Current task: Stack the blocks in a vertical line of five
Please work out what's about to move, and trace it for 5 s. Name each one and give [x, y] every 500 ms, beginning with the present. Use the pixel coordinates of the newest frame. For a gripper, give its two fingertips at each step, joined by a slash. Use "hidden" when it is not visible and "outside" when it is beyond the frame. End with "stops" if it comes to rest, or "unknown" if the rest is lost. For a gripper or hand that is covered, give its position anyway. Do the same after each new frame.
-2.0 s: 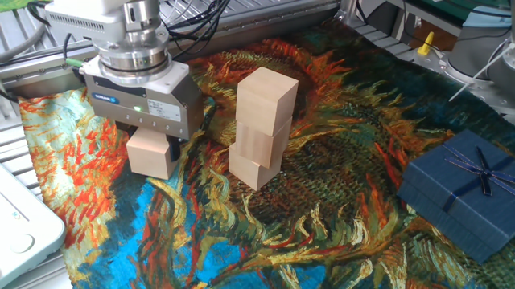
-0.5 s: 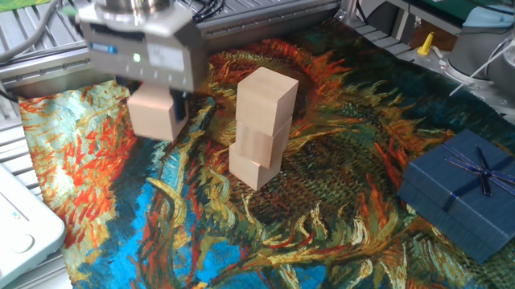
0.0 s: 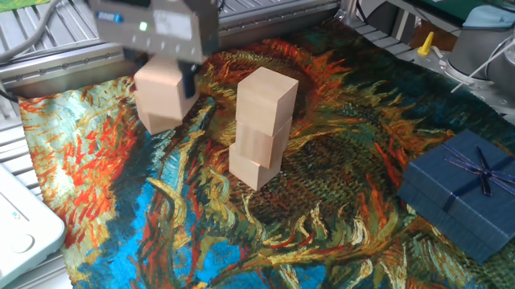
pale wooden cube: [165, 88] [189, 61] [208, 40] [236, 40] [255, 48] [261, 55] [265, 61] [266, 60] [268, 60] stops
gripper: [175, 91]/[161, 88] [196, 64]/[182, 61] [219, 42]/[205, 38] [243, 39]/[228, 35] [264, 50]/[249, 46] [270, 59]/[255, 54] [273, 64]/[258, 58] [275, 63]/[260, 58] [276, 62]/[261, 56] [275, 65]/[261, 59] [279, 65]/[265, 60]

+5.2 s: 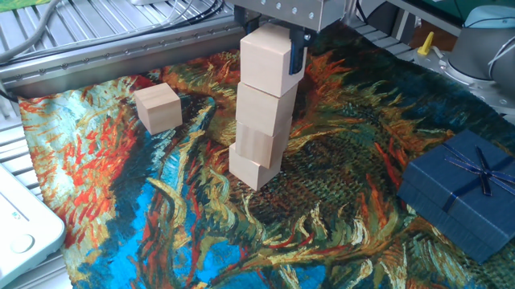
gripper: [280, 63]/[266, 58] [279, 63]/[265, 58] [275, 67]/[261, 61] [278, 68]/[264, 62] [280, 64]/[266, 58] [279, 64]/[266, 59] [281, 64]/[267, 59] [292, 67]/[263, 56] [299, 69]/[255, 55] [296, 69]/[252, 56] [305, 72]/[245, 56]

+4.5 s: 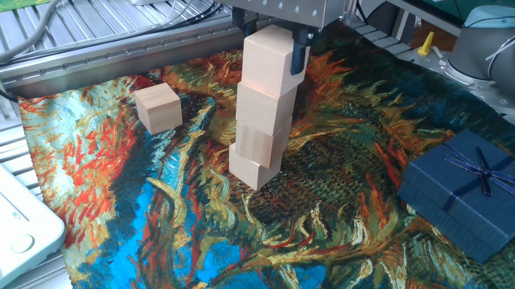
gripper: [296, 69]/[252, 55] [305, 72]/[245, 56] [310, 73]/[235, 51] [306, 48]/[230, 28] [258, 18]/[203, 4] [197, 24]/[162, 9] [145, 76]/[119, 56] [139, 111]/[116, 82] [144, 112]/[131, 91] [154, 114]/[141, 95] [158, 115]/[144, 97]

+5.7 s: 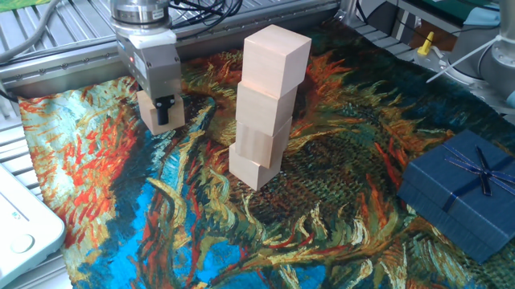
tan wooden cube: [161, 109] [161, 109] [161, 109] [161, 109] [160, 108] [159, 107] [157, 106] [162, 91] [172, 66] [181, 42] [197, 22]
gripper: [162, 121]/[143, 96] [165, 120]/[146, 96] [169, 120]/[151, 96] [166, 119]/[151, 99] [165, 118]/[152, 99] [163, 115]/[154, 102] [160, 111]/[156, 104] [148, 102]/[144, 96] [139, 76]/[131, 70] [173, 44]/[161, 39] [204, 25]/[190, 20]

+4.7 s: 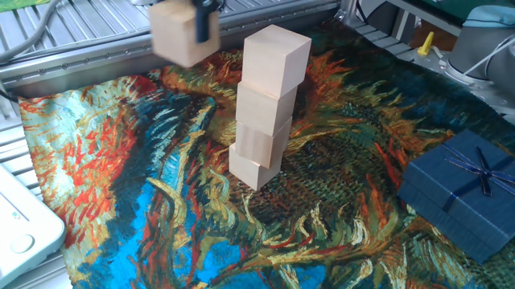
tan wooden cube: [184, 32] [200, 21] [206, 17] [212, 14] [213, 15] [209, 15] [211, 12] [208, 3] [223, 0] [251, 0] [261, 0]
gripper: [191, 33]/[178, 28] [209, 20]/[196, 15] [215, 18]/[201, 13] [220, 16]/[206, 12] [224, 15]/[210, 11] [215, 17]/[201, 12] [219, 16]/[205, 12] [213, 2]/outside outside outside outside

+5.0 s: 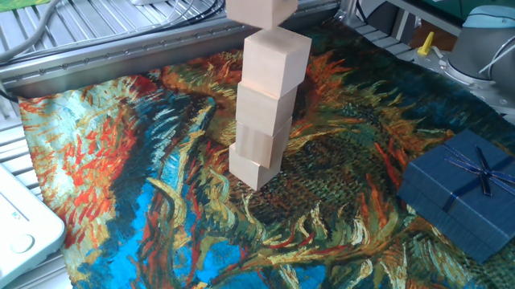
tan wooden cube: [261, 0] [264, 7] [268, 8] [272, 8] [275, 9] [279, 12] [278, 12] [274, 10] [271, 9] [275, 11] [277, 12]
gripper: outside [273, 9]/[257, 4] [278, 10]/[262, 6] [283, 9]/[267, 5] [284, 11]/[268, 7] [288, 14]/[272, 9] [286, 14]/[270, 10] [278, 13]/[262, 8] [280, 10]/[264, 6] [283, 13]/[267, 9] [285, 15]/[270, 10]

